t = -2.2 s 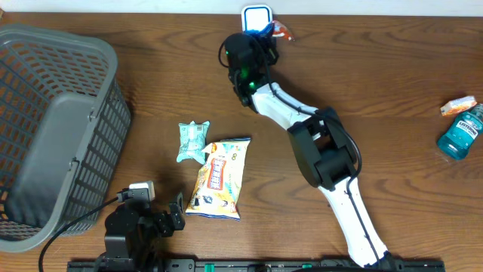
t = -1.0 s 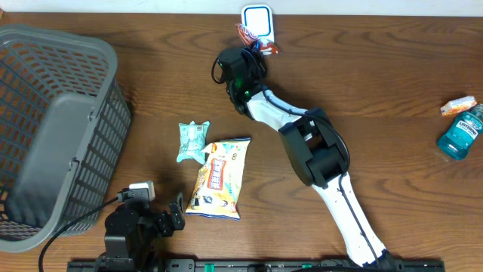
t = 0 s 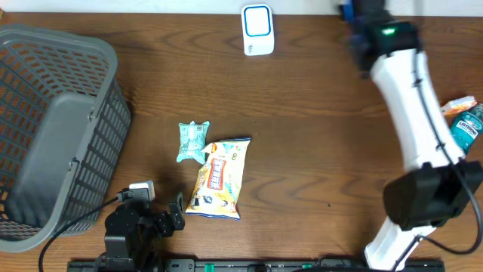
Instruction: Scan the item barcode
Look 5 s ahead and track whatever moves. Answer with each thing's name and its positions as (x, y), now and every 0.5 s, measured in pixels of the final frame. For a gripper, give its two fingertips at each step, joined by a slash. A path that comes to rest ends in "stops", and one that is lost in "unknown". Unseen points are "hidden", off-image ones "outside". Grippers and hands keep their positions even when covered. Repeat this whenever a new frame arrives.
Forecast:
red snack bar: hidden (407, 88) (421, 108) (426, 116) stops
yellow chip bag: (220, 179) (220, 179) (220, 179) (220, 179) (220, 179) (220, 179) (227, 178) (240, 174) (250, 169) (253, 169) (259, 170)
robot's right gripper: (385, 46)/(385, 46) (438, 103)/(440, 104) (398, 59)/(428, 80) (247, 106)/(280, 110) (204, 169)/(239, 160) (208, 176)/(228, 170) (233, 177)/(233, 177) (279, 162)/(279, 162) (252, 133)/(252, 133) (243, 172)/(243, 172) (265, 168)/(265, 168)

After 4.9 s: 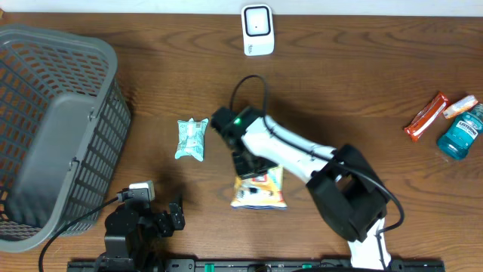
yellow chip bag: (258, 169) (265, 171) (267, 169) (264, 166) (242, 170) (221, 176) (228, 178) (245, 190) (264, 159) (276, 92) (273, 56)
robot's right gripper: (258, 173)/(258, 173) (241, 153)/(268, 146) (244, 177)/(274, 169) (264, 172)/(264, 172) (235, 179)/(235, 179) (220, 185)/(220, 185) (229, 193)/(229, 192) (249, 201)/(249, 201) (255, 164)/(255, 164) (273, 101)/(273, 101) (269, 49)/(269, 49)

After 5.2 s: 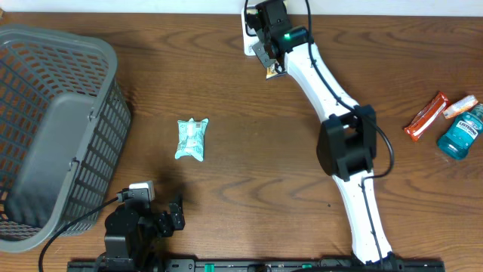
yellow chip bag: (272, 42) (282, 40) (328, 47) (400, 66) (439, 88) (442, 88) (445, 88) stops
small orange and white packet: (460, 107) (460, 107) (460, 107) (460, 107) hidden hidden hidden (472, 108) stops
robot's right gripper: (272, 46)/(272, 46) (279, 47)/(280, 47) (316, 46)/(317, 46) (393, 73)/(394, 73) (441, 93)/(463, 103) (445, 34)/(475, 61) (289, 43)/(322, 57) (207, 130)/(207, 130) (194, 135)/(194, 135) (204, 149)/(204, 149) (208, 126)/(209, 126)

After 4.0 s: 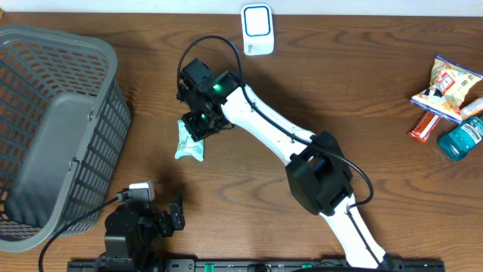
light teal wipes packet: (191, 139) (191, 140) (191, 141) (191, 141) (198, 146) (205, 150) (211, 155) (228, 154) (245, 154) (253, 152) (262, 149)
robot's right gripper: (194, 135)/(194, 135) (204, 149)/(204, 149) (208, 126)/(209, 126) (193, 138)/(193, 138) (208, 136)/(210, 135) (170, 133)/(185, 122) (204, 154)/(204, 154) (246, 140)/(248, 138) (216, 147)/(216, 147) (226, 165)/(227, 165) (251, 171)/(251, 171)

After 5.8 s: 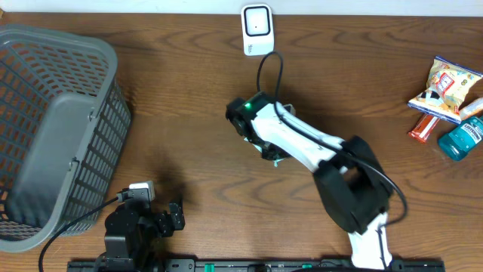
light teal wipes packet: (272, 139) (270, 142) (272, 140) (275, 131) (275, 131) (275, 131) (275, 131) (274, 132) (289, 153) (299, 169) (309, 184)
robot's right gripper: (296, 151)/(296, 151) (248, 156)/(248, 156) (278, 153)/(278, 153) (298, 137)/(305, 138) (312, 124)/(337, 137) (281, 127)/(298, 142) (281, 125)/(295, 143) (282, 131)/(282, 131) (298, 147)/(298, 147) (321, 171)/(321, 171) (316, 177)/(316, 177)

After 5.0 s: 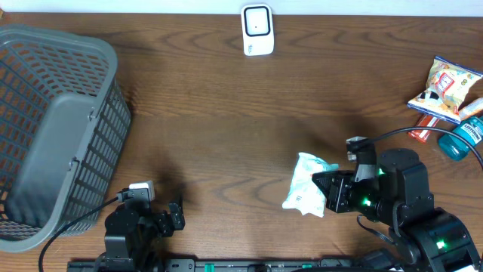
light teal wipes packet: (309, 184) (296, 194) (282, 141) (268, 73) (258, 23) (253, 6) (271, 19) (319, 53) (368, 86) (395, 107) (388, 107)
robot's right gripper: (316, 177)/(316, 177) (298, 189)/(298, 189) (287, 128)/(287, 128) (274, 73)/(274, 73) (261, 16)/(261, 16) outside (256, 5)/(256, 5) (266, 9)/(266, 9) (391, 55)/(391, 55) (398, 103)/(404, 105) (384, 55)/(418, 62)

